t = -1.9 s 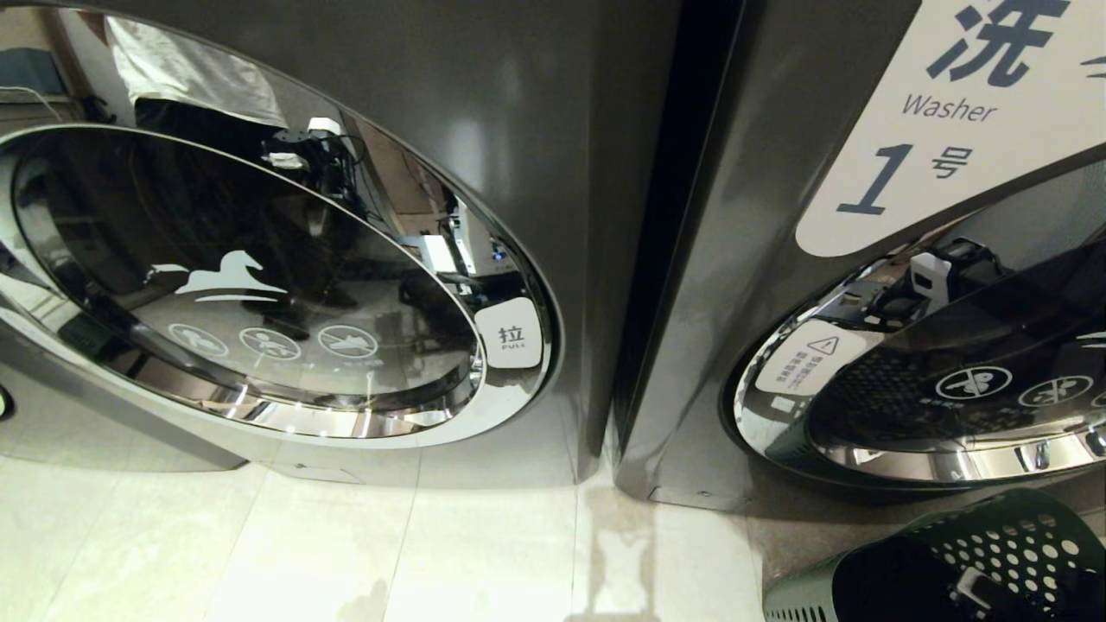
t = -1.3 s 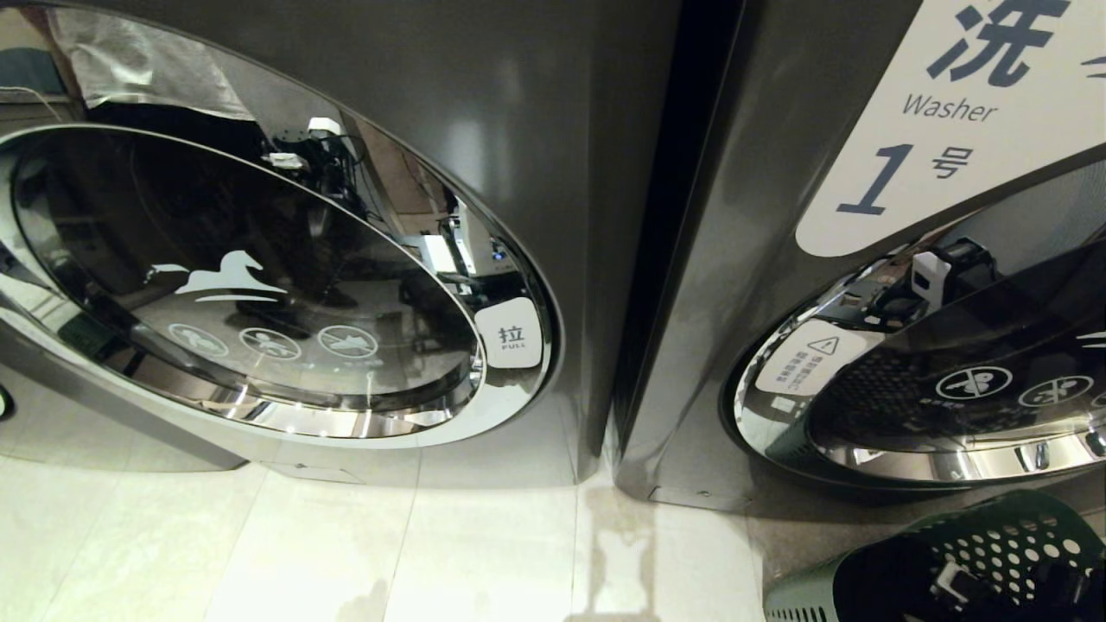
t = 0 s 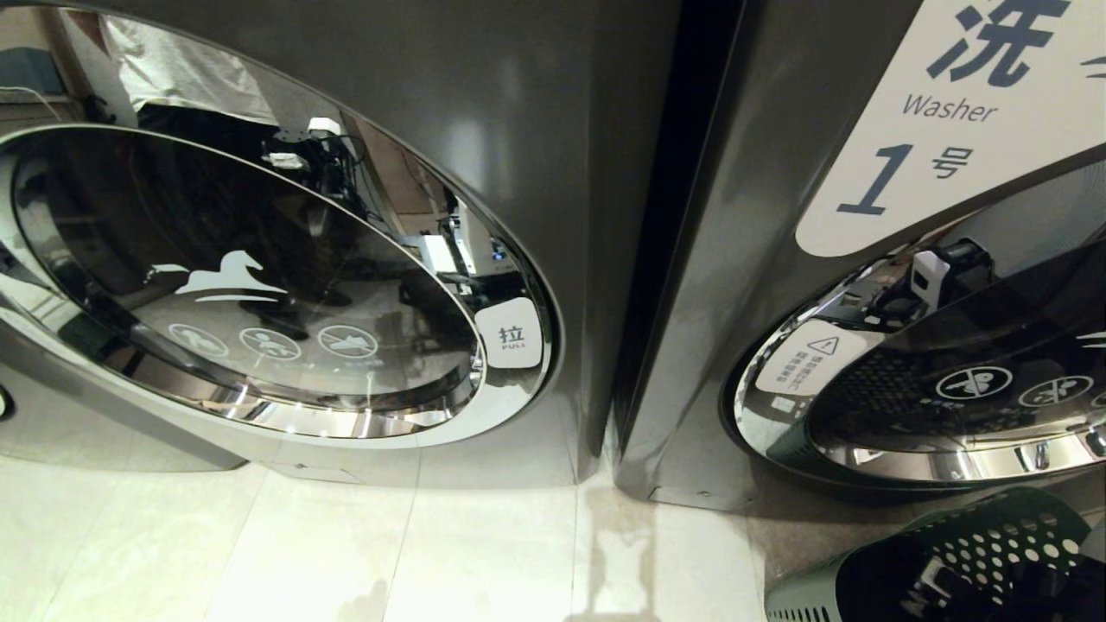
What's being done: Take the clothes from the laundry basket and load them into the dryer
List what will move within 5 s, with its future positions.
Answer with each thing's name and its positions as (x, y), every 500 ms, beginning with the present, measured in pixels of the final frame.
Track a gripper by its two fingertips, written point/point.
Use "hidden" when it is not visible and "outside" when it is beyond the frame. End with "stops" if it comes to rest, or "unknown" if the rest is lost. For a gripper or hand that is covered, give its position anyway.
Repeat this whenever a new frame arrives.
black garment: (921, 591) (921, 591) (921, 591) (924, 593) (933, 598) (944, 599) (955, 598) (961, 595) (968, 586) (978, 574) (983, 565)
right gripper: (904, 598)/(942, 606) (933, 602)/(974, 610) (986, 595)/(1023, 609) (1023, 591)/(1058, 612) outside outside outside outside outside outside outside

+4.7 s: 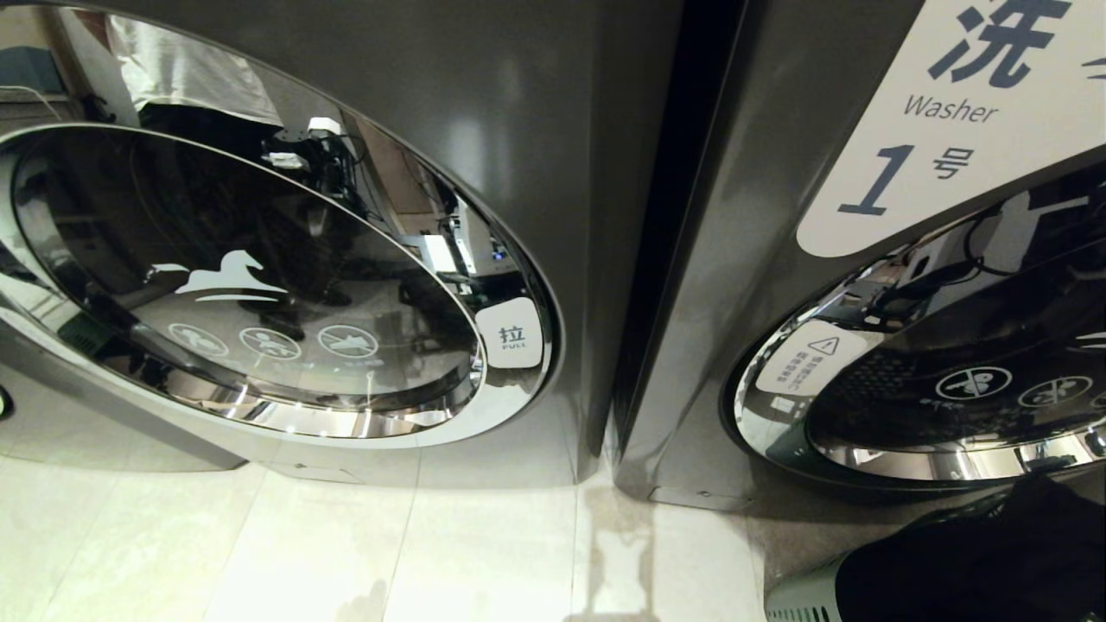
black garment: (985, 567) (982, 564) (969, 575) (956, 588) (948, 597) (952, 593) (952, 593) (952, 593) (949, 593) (945, 596) (970, 602)

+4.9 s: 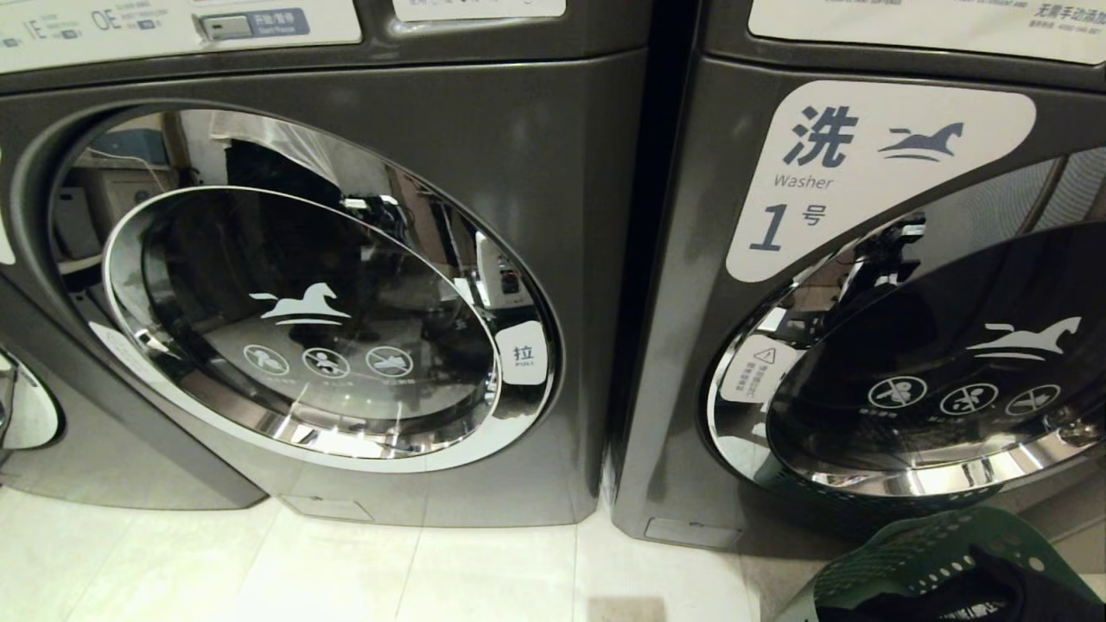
black garment: (964, 601) (1005, 604) (1038, 611) hidden hidden hidden hidden hidden (1022, 609) (991, 613) (991, 615)

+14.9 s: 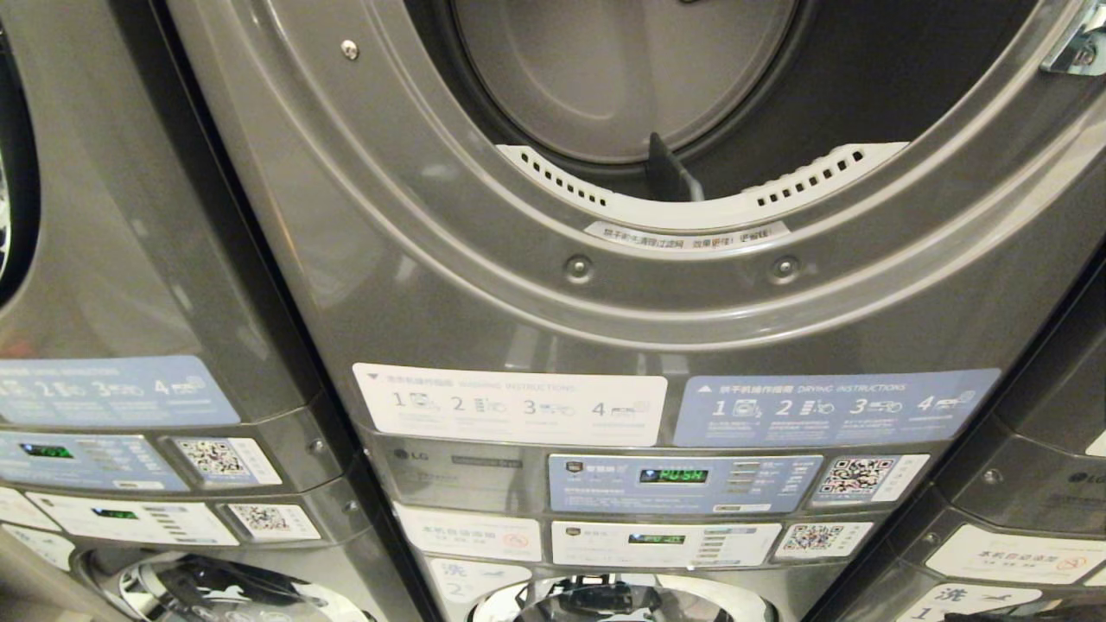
black garment: hidden hidden hidden hidden hidden hidden (976, 613) (1043, 616) (1047, 583) (995, 500) (1028, 372)

